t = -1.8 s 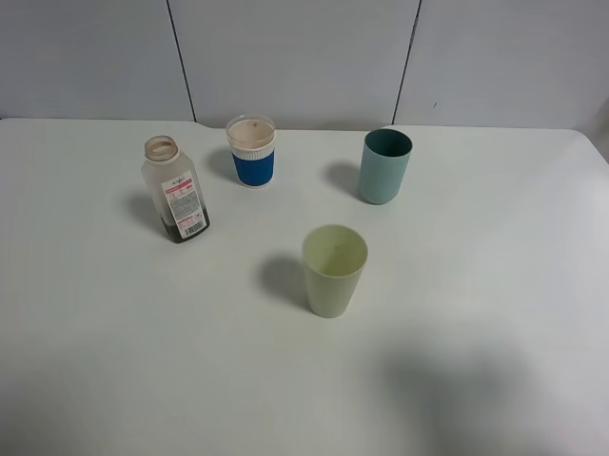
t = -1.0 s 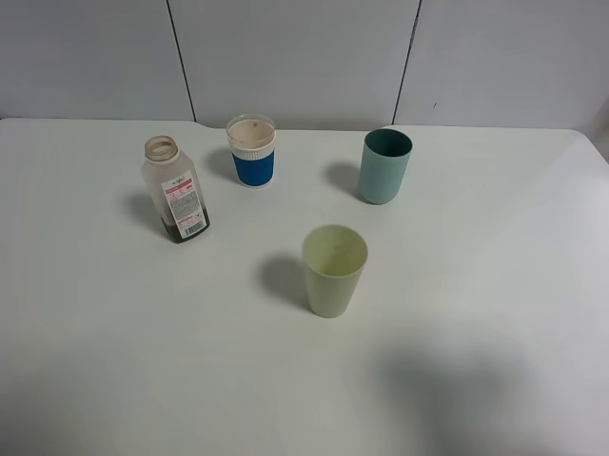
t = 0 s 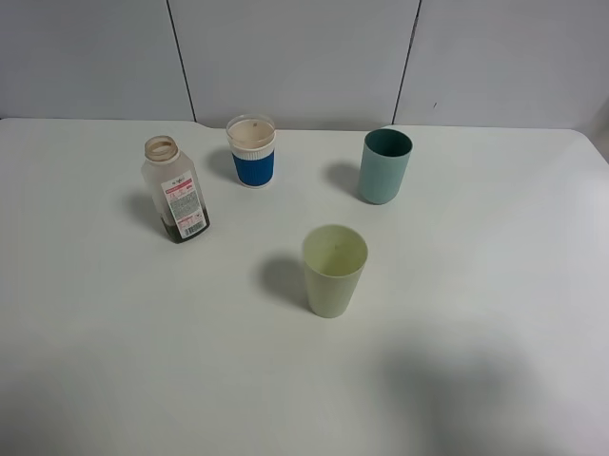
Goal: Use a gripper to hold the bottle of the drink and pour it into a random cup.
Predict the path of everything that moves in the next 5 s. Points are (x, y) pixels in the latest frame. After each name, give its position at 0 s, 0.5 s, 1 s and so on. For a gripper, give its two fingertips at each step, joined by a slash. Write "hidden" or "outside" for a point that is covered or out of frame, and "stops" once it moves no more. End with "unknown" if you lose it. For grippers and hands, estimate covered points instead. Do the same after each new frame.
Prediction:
black two-finger gripper: outside outside (60, 166)/(2, 141) (90, 191)/(32, 174) (127, 221)/(68, 213) (155, 253)/(102, 233) (168, 238)/(116, 217) (185, 223)/(133, 200) (202, 213)/(149, 190) (210, 204)/(156, 183) (210, 200)/(160, 182)

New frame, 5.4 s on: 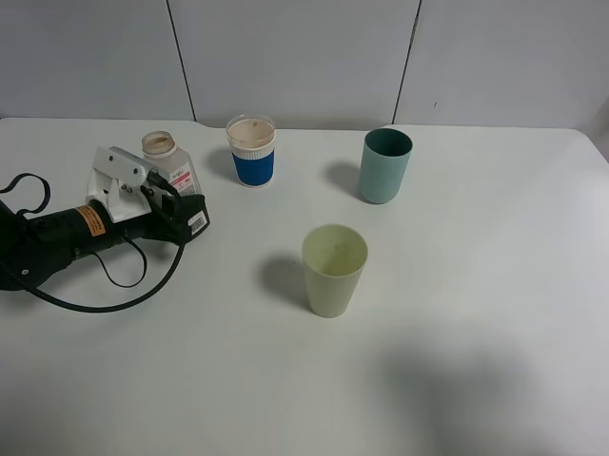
clear plastic drink bottle: (175, 187) (179, 180) (183, 173) (191, 169) (211, 178) (232, 188) (243, 189) (253, 190) (260, 193) (266, 198) (271, 201)
black two-finger gripper: (204, 202)/(166, 190) (206, 198)/(168, 185) (209, 194)/(170, 181) (214, 193)/(175, 177) (230, 205)/(193, 180) (246, 216)/(211, 182) (253, 217)/(223, 178) (260, 218)/(235, 173) (265, 222)/(242, 173) (270, 226)/(252, 173) (274, 229)/(260, 174)

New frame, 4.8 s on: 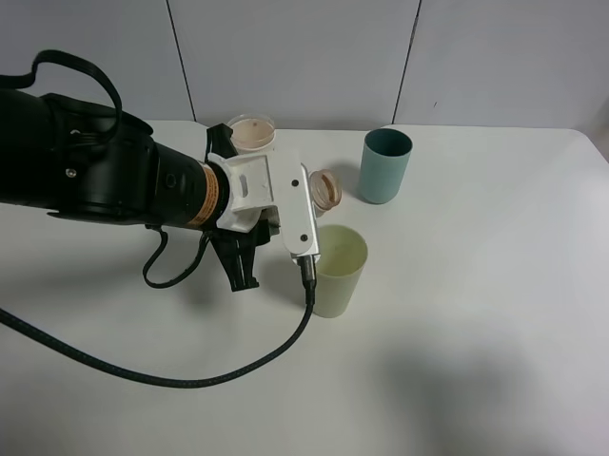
clear plastic drink bottle: (272, 199) (269, 203) (265, 199) (262, 197) (259, 195) (264, 191) (272, 185) (273, 179) (271, 170) stops
black two-finger gripper: (275, 228)/(260, 173) (271, 232)/(261, 175) (264, 228)/(259, 171) (258, 226)/(258, 169) (252, 225)/(257, 167) (256, 221)/(264, 161) (263, 216)/(273, 155) (264, 210)/(277, 148) (262, 200)/(278, 137) (260, 194)/(277, 129) (263, 196)/(280, 131)

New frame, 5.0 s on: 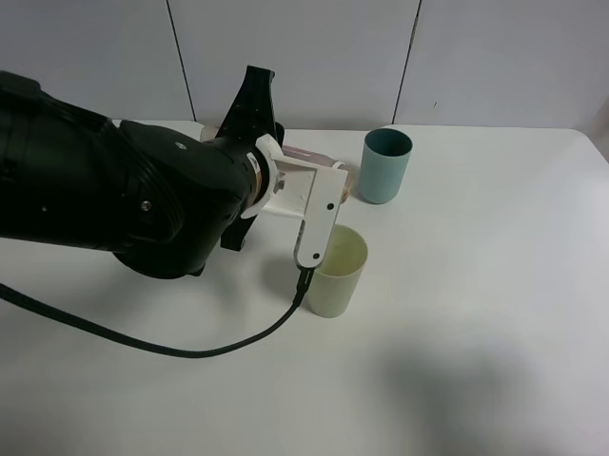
clear plastic drink bottle: (272, 167) (265, 182) (266, 174) (266, 166) (266, 161) (263, 155) (262, 153) (263, 153) (269, 155) stops
black two-finger gripper: (264, 196)/(280, 131) (256, 213)/(272, 149) (256, 206)/(273, 143) (255, 199)/(274, 137) (255, 194)/(274, 132) (252, 188)/(272, 126) (251, 186)/(271, 124) (252, 187)/(272, 124) stops

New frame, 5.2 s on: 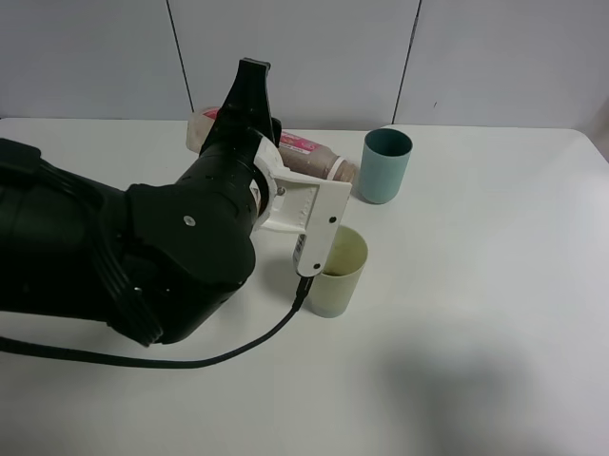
clear plastic drink bottle: (268, 150) (271, 147) (269, 145) (268, 142) (264, 139) (259, 135) (259, 135) (258, 135) (251, 125) (234, 93) (218, 63)
black two-finger gripper: (256, 185)/(277, 123) (258, 182)/(281, 120) (256, 180)/(281, 118) (254, 177)/(281, 116) (250, 173)/(278, 114) (245, 169)/(275, 111) (246, 169)/(275, 111) (248, 169)/(270, 109) (247, 161)/(250, 100) (240, 131)/(221, 79) (234, 103)/(194, 60)

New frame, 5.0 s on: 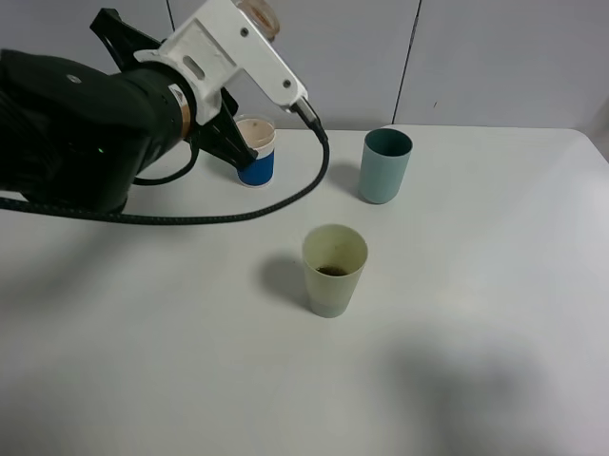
clear plastic drink bottle: (218, 63) (217, 70) (215, 78) (206, 87) (185, 114) (189, 153) (187, 174) (185, 180) (184, 186) stops
black two-finger gripper: (234, 103)/(194, 59) (235, 107)/(194, 72) (237, 111)/(194, 85) (232, 117)/(188, 98) (215, 139)/(172, 124) (216, 173)/(176, 159) (215, 191)/(173, 178) (219, 196)/(168, 183) (224, 201)/(163, 188) (195, 147)/(135, 142) (160, 83)/(103, 86)

